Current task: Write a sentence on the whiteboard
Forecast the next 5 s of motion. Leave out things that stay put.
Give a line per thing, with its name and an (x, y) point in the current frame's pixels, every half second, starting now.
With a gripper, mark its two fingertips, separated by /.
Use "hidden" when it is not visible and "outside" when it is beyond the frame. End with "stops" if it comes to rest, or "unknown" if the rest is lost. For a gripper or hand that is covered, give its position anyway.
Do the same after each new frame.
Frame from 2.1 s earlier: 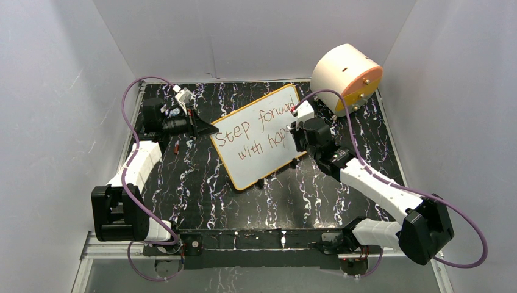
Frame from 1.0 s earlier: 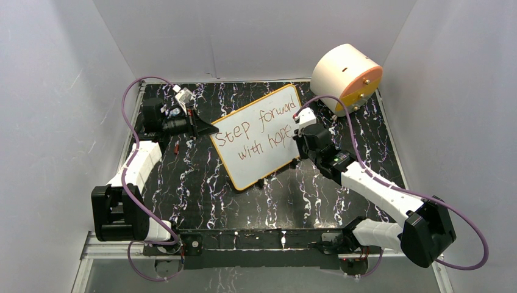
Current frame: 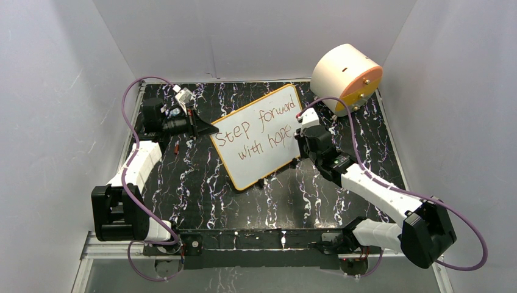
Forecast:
white marker pen: (305, 142) (316, 143) (325, 145) (331, 146) (335, 148) (336, 149) (336, 150) (336, 150) (336, 150) (325, 150) (312, 150)
red marker cap: (177, 149) (177, 149) (177, 149) (177, 149) (177, 149) (177, 149) hidden hidden hidden hidden (185, 122)
robot's left gripper: (219, 130)/(219, 130) (219, 131)/(222, 133) (197, 114)/(213, 118) (162, 131)/(184, 123) (170, 149)/(182, 145) (173, 148)/(180, 147) (170, 151)/(174, 149) (174, 151)/(178, 150) (175, 150)/(178, 150) (178, 138)/(180, 138) (183, 125)/(186, 126)
robot's right gripper: (301, 141)/(302, 140) (310, 138)/(312, 137) (323, 141)/(326, 141) (331, 143)/(333, 143) (332, 146)/(334, 145) (333, 147)/(335, 147) (333, 148)/(335, 147) (333, 148)/(335, 147) (333, 148)/(335, 147) (326, 149)/(329, 148) (312, 151)/(314, 150)

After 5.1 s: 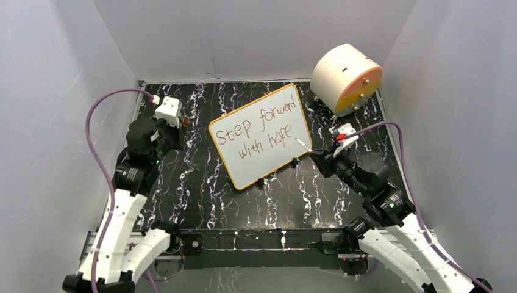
white marker pen: (311, 151) (296, 152) (283, 154) (279, 156) (275, 160) (274, 160) (274, 160) (274, 160) (273, 160) (273, 157) (282, 151)
red marker cap: (185, 122) hidden hidden hidden (252, 155) (253, 155) (254, 156) (255, 156) (257, 157) (259, 153) (269, 145)
robot's left gripper: (183, 125)/(186, 126) (208, 136)/(209, 138) (224, 144)/(225, 146) (240, 151)/(240, 154) (246, 153)/(246, 156) (246, 151)/(246, 154) (248, 153)/(248, 156) (251, 154)/(250, 157) (255, 156)/(255, 158) (257, 158)/(256, 161) (265, 153)/(265, 158)
robot's right gripper: (309, 152)/(311, 150) (292, 153)/(293, 152) (283, 154)/(284, 153) (279, 156)/(280, 155) (276, 160)/(277, 159) (276, 161)/(277, 159) (276, 161)/(277, 160) (275, 161)/(276, 159) (273, 161)/(273, 159) (271, 161)/(272, 160) (283, 149)/(285, 148)

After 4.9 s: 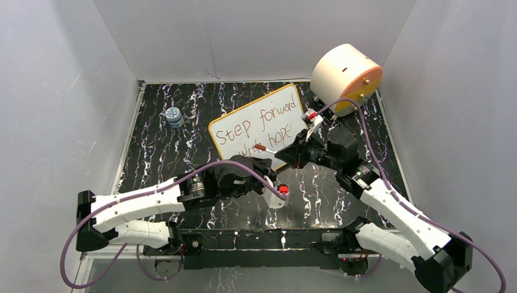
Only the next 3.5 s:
white marker pen: (274, 152) (302, 150) (324, 168) (325, 176) stops
red marker cap: (260, 147) (293, 140) (321, 154) (326, 163) stops
robot's left gripper: (271, 160)/(271, 161) (233, 118)/(248, 136) (173, 107)/(203, 110) (153, 123)/(180, 117) (145, 138)/(171, 131) (137, 152)/(162, 142) (130, 155)/(157, 146) (143, 156)/(168, 149)
robot's right gripper: (275, 153)/(277, 152) (305, 151)/(306, 150) (323, 165)/(325, 165) (326, 172)/(328, 173) (325, 175)/(330, 179) (328, 159)/(343, 168) (350, 145)/(375, 152) (352, 148)/(379, 153)

